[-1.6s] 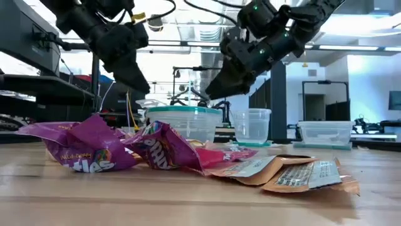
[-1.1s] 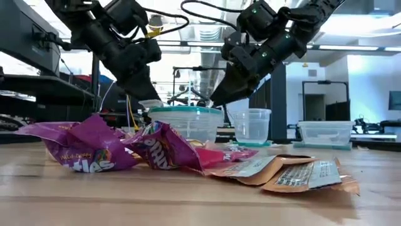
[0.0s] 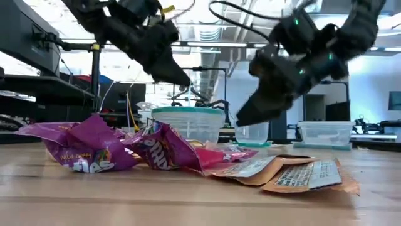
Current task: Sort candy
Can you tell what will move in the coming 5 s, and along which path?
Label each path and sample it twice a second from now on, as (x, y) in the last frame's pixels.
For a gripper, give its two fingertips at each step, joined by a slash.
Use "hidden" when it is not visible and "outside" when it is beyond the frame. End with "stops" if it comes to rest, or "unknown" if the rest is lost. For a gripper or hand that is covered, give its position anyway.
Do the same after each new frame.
large round clear container: (187, 130) (183, 129) (179, 128) (176, 128) (175, 129) (172, 129) (173, 129) (177, 128) (179, 128) (181, 128) (185, 129)
round teal-rimmed lid: (187, 110) (183, 109) (179, 107) (177, 108) (176, 109) (173, 108) (173, 108) (177, 108) (179, 107) (181, 108) (185, 109)
left gripper: (187, 86)/(190, 82) (190, 95)/(193, 93) (192, 105)/(196, 103) (190, 108)/(195, 106) (189, 109)/(194, 107) (187, 108)/(191, 107) (178, 108)/(182, 106) (166, 108)/(171, 105) (167, 106)/(171, 104) (183, 106)/(187, 104) (189, 109)/(193, 106)
right gripper: (236, 116)/(237, 126) (223, 116)/(225, 125) (210, 115)/(212, 124) (210, 120)/(211, 129) (213, 120)/(213, 131) (221, 123)/(219, 135) (222, 122)/(220, 134) (216, 116)/(213, 128) (210, 111)/(207, 122) (206, 112)/(207, 123) (205, 114)/(212, 126)

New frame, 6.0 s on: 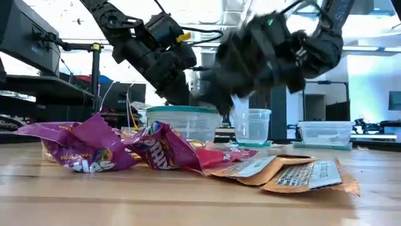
large round clear container: (182, 129) (178, 129) (177, 129) (191, 129) (189, 129) (184, 129) (184, 129) (183, 128) (187, 129) stops
round teal-rimmed lid: (182, 110) (179, 109) (178, 109) (191, 107) (190, 107) (184, 108) (185, 108) (183, 107) (188, 109) (189, 108) (187, 103)
left gripper: (183, 109)/(189, 106) (167, 105)/(173, 101) (146, 110)/(152, 106) (137, 109)/(142, 107) (143, 97)/(147, 94) (144, 110)/(149, 108) (169, 85)/(172, 82) (189, 106)/(194, 103) (203, 107)/(208, 104) (200, 104)/(206, 100) (193, 91)/(200, 87)
right gripper: (193, 99)/(221, 113) (216, 88)/(213, 99) (206, 105)/(212, 110) (205, 99)/(209, 102) (226, 98)/(229, 100) (225, 110)/(228, 115) (228, 119)/(232, 124) (212, 119)/(212, 130) (212, 109)/(210, 120) (218, 98)/(221, 103) (211, 88)/(214, 92)

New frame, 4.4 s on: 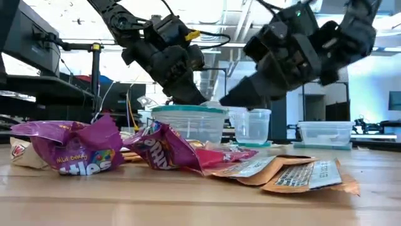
large round clear container: (189, 129) (187, 130) (185, 130) (184, 130) (184, 129) (184, 129) (184, 129) (184, 129) (190, 129) (213, 129) (213, 129)
round teal-rimmed lid: (189, 109) (188, 104) (186, 98) (185, 92) (184, 87) (187, 108) (160, 102) (173, 107) (157, 106) (160, 129) (162, 137)
left gripper: (202, 106)/(207, 103) (195, 94)/(202, 89) (187, 81)/(196, 76) (181, 66)/(190, 60) (173, 44)/(180, 41) (147, 30)/(151, 27) (143, 41)/(147, 38) stops
right gripper: (219, 100)/(222, 105) (213, 90)/(216, 94) (206, 79)/(209, 83) (199, 66)/(203, 69) (194, 54)/(197, 57) (190, 83)/(194, 86) (170, 71)/(173, 74) (176, 81)/(179, 83) (168, 77)/(171, 79) (182, 109)/(186, 112) (202, 92)/(207, 95)

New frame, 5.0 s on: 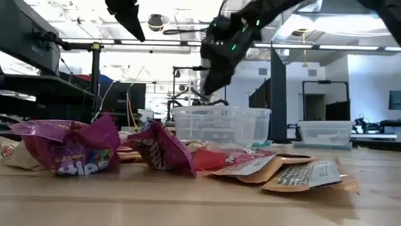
large round clear container: (213, 129) (214, 129) (197, 113) (178, 109) (165, 121) (163, 124) (163, 124) (165, 124) (169, 124) stops
round teal-rimmed lid: (162, 137) (162, 137) (162, 137) (162, 139) (162, 141) (162, 142) (162, 142) (164, 142) (168, 143) stops
orange candy wrapper: (259, 167) (259, 167) (259, 167) (259, 167) (259, 167) (259, 167) (259, 167) (259, 167) (259, 167) (259, 167) (258, 156)
orange candy wrapper: (310, 176) (310, 176) (310, 176) (310, 176) (310, 176) (310, 176) (310, 176) (310, 176) (310, 176) (310, 176) (291, 175)
left gripper: (142, 42)/(145, 40) (142, 42)/(145, 40) (142, 42)/(145, 39) (141, 42)/(144, 40) (139, 44)/(143, 41) (119, 70)/(123, 68) (94, 114)/(107, 107) (103, 128)/(117, 121) (127, 129)/(138, 124) (146, 108)/(155, 101) (146, 108)/(155, 100)
right gripper: (202, 92)/(207, 95) (225, 110)/(229, 111) (206, 97)/(210, 99) (194, 81)/(198, 84) (199, 74)/(204, 78) (233, 59)/(238, 61) (253, 63)/(249, 83) (252, 69)/(245, 89) (254, 73)/(248, 92) (297, 124)/(343, 122) (275, 147)/(301, 156)

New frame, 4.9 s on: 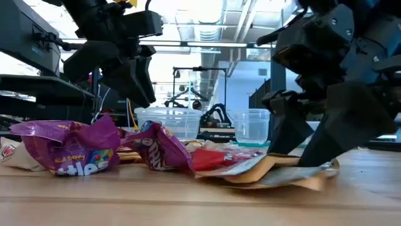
orange candy wrapper: (253, 168) (276, 116) (288, 74) (319, 96) (327, 110) (334, 124) hidden hidden hidden hidden hidden
orange candy wrapper: (290, 176) (296, 171) (296, 171) (296, 171) (296, 171) (296, 171) (296, 171) (295, 171) (295, 171) (306, 144) (317, 115)
left gripper: (146, 108)/(155, 100) (146, 108)/(155, 100) (160, 63)/(165, 59) (160, 59)/(165, 55) (160, 58)/(164, 54) stops
right gripper: (268, 155)/(300, 166) (299, 117)/(305, 119) (303, 72)/(307, 74) (330, 92)/(333, 92) (329, 104)/(335, 104) (328, 117)/(335, 115) (316, 132)/(332, 133) (303, 147)/(329, 152) (291, 163)/(325, 170) (303, 138)/(327, 142) (316, 111)/(329, 113)

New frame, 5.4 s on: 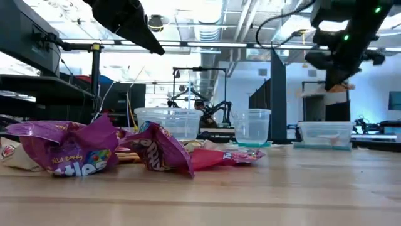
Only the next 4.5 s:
orange candy wrapper: (327, 92) (329, 118) (331, 134) stops
orange candy wrapper: (144, 155) (144, 155) (144, 155) (144, 155) (144, 155) (149, 151) (150, 111) (258, 108) (313, 95) (325, 100)
left gripper: (161, 55)/(165, 51) (158, 57)/(162, 53) (154, 62)/(158, 58) (148, 63)/(152, 59) (138, 38)/(142, 35) stops
right gripper: (326, 90)/(330, 90) (315, 101)/(324, 100) (282, 96)/(290, 97) (211, 93)/(216, 98) (154, 130)/(164, 141) (167, 141)/(175, 144) (187, 102)/(192, 105) (267, 91)/(272, 94) (312, 77)/(316, 79) (320, 83)/(324, 85)

